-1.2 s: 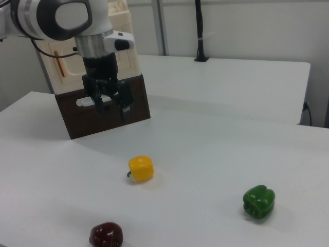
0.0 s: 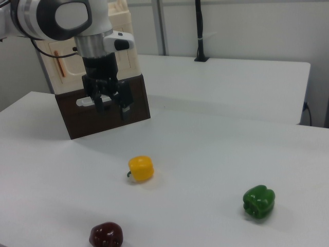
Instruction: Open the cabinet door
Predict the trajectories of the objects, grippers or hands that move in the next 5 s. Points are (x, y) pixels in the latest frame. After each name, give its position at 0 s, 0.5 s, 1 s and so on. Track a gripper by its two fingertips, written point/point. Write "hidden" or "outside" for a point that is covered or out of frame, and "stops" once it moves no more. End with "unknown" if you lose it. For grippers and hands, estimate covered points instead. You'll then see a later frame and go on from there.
gripper: (125, 119)/(102, 112) (125, 119)/(102, 112) (122, 121)/(100, 114) (119, 124)/(97, 117) (119, 126)/(97, 119) (118, 127)/(98, 121) (109, 115)/(85, 108) (99, 87)/(74, 83) (82, 79)/(56, 77) (70, 65)/(46, 65) (69, 60)/(47, 61)

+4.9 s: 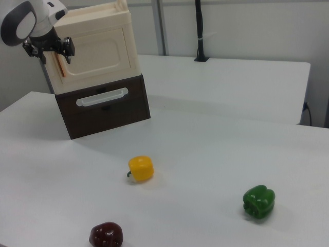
cream cabinet door with orange handle: (93, 55) (93, 55) (93, 55) (93, 55) (93, 56) (93, 56) (97, 57) (105, 60) (112, 62) (117, 62) (120, 62)
gripper: (69, 61)/(46, 62) (73, 61)/(52, 62) (73, 64)/(54, 66) (65, 66)/(56, 67) (63, 66)/(59, 67) (63, 67)/(59, 67) (67, 73)/(63, 74) (98, 93)/(76, 93) (114, 106)/(90, 101) (124, 112)/(100, 105) (123, 113)/(99, 106)

